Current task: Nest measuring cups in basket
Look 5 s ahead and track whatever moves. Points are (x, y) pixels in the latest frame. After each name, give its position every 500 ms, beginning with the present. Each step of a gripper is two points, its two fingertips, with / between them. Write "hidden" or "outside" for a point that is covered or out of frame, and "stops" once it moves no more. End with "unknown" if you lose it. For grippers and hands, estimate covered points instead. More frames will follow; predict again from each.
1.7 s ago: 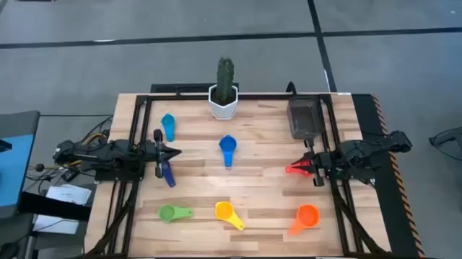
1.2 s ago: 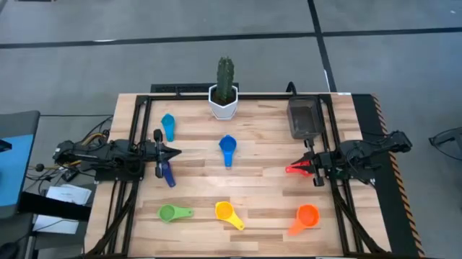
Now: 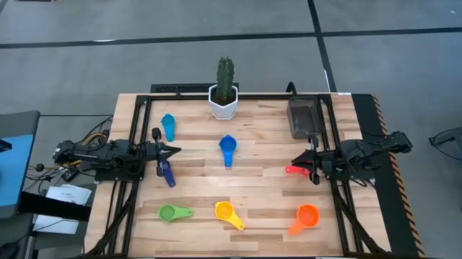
robot's left gripper: (182, 150)/(182, 150) (181, 151)/(181, 151) (179, 138)/(179, 138) (180, 139)/(180, 139) (189, 135)/(191, 140) (215, 143)/(218, 149) (246, 170)/(249, 176) (254, 174)/(256, 180) (254, 177)/(256, 184) (264, 181)/(266, 187) (288, 198)/(290, 204)
robot's right gripper: (292, 165)/(292, 162) (301, 155)/(300, 152) (305, 123)/(305, 122) (299, 116)/(300, 115) (292, 114)/(294, 114) (298, 158)/(301, 156) (308, 186)/(314, 180) (318, 199)/(324, 194) (317, 208)/(323, 204) (316, 211)/(322, 208) (318, 214)/(326, 210)

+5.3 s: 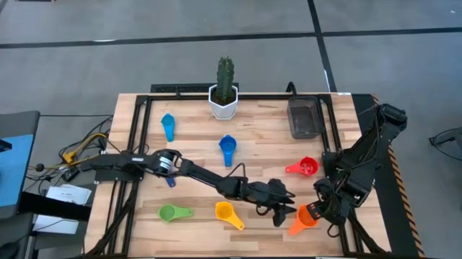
robot's left gripper: (295, 203)/(297, 210) (290, 202)/(293, 208) (288, 205)/(290, 211) (288, 208)/(290, 214) (293, 205)/(295, 210) (280, 198)/(283, 204) (290, 183)/(293, 190) (290, 198)/(292, 204) (289, 206)/(291, 212) (288, 208)/(290, 213) (290, 200)/(291, 207)
robot's right gripper: (319, 214)/(327, 211) (316, 216)/(324, 213) (314, 218)/(320, 216) (315, 218)/(320, 216) (315, 219)/(324, 215) (316, 213)/(326, 209) (319, 209)/(329, 205) (318, 208)/(328, 204) (316, 211)/(325, 206) (314, 214)/(321, 210) (314, 211)/(315, 210)

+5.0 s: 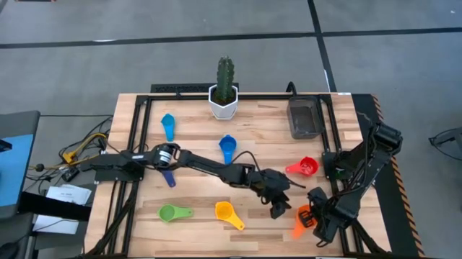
orange measuring cup: (305, 219) (297, 217) (282, 200) (278, 195) (279, 196) (281, 198) (280, 194) (267, 184) (251, 174) (237, 180) (232, 181)
robot's left gripper: (290, 200)/(291, 207) (278, 185)/(280, 192) (272, 188)/(274, 195) (266, 184)/(269, 191) (267, 184)/(270, 191) (271, 200)/(274, 206) (272, 208)/(272, 208) (260, 193)/(260, 193) (250, 188)/(250, 188) (234, 196)/(234, 196) (230, 195)/(230, 195)
robot's right gripper: (314, 211)/(315, 210) (305, 208)/(306, 208) (292, 190)/(293, 190) (286, 187)/(287, 187) (292, 185)/(292, 185) (290, 189)/(290, 189) (287, 186)/(287, 185) (286, 190)/(291, 186) stops

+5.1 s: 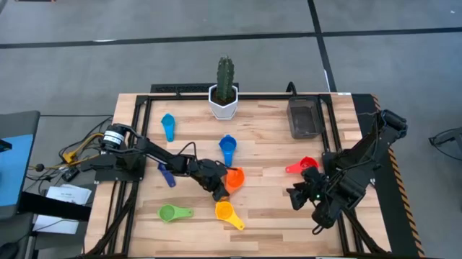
orange measuring cup: (232, 181) (228, 176) (227, 173) (230, 170) stops
robot's left gripper: (230, 195)/(230, 195) (224, 188)/(226, 190) (220, 182)/(223, 185) (219, 179)/(224, 185) (213, 161)/(218, 164) (211, 160)/(217, 162) (219, 137)/(225, 138) (264, 149)/(268, 153) (287, 153)/(290, 159) (289, 158)/(290, 166) (290, 155)/(293, 171)
robot's right gripper: (286, 189)/(293, 184) (286, 189)/(293, 184) (284, 186)/(291, 181) (284, 185)/(292, 179) (291, 171)/(298, 165) (287, 163)/(294, 157) (296, 157)/(303, 151) (306, 152)/(313, 147) (310, 163)/(316, 159) (308, 170)/(316, 168) (306, 172)/(314, 170)

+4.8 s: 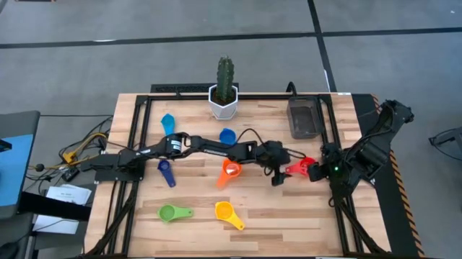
red measuring cup: (303, 168) (303, 167) (304, 167) (304, 167) (304, 167) (304, 167) (304, 167) (304, 165) (303, 160) (303, 160) (292, 159)
robot's left gripper: (292, 160)/(293, 174) (289, 159)/(291, 175) (292, 164)/(295, 180) (292, 161)/(297, 177) (292, 162)/(297, 178) (291, 166)/(295, 178) (292, 167)/(295, 178) (291, 168)/(293, 173) (290, 165)/(291, 170) (290, 166)/(291, 170) (282, 166)/(282, 168)

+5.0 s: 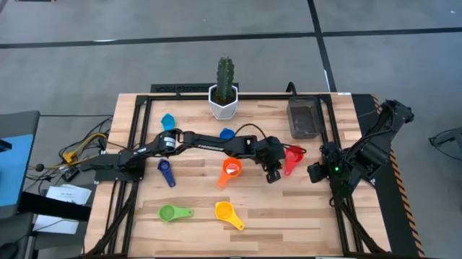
robot's left gripper: (282, 166)/(282, 168) (283, 166)/(286, 171) (286, 163)/(292, 172) (285, 165)/(292, 173) (285, 166)/(292, 174) (284, 164)/(289, 171) (283, 168)/(287, 173) (288, 165)/(291, 170) (289, 163)/(292, 167) (289, 159)/(289, 160) (279, 164)/(279, 165)
robot's right gripper: (307, 170)/(313, 168) (306, 171)/(312, 169) (307, 172)/(313, 170) (304, 175)/(311, 173) (301, 170)/(303, 170) (297, 169)/(298, 169) (294, 169)/(295, 169) (294, 166)/(294, 166) (294, 164)/(294, 164) stops

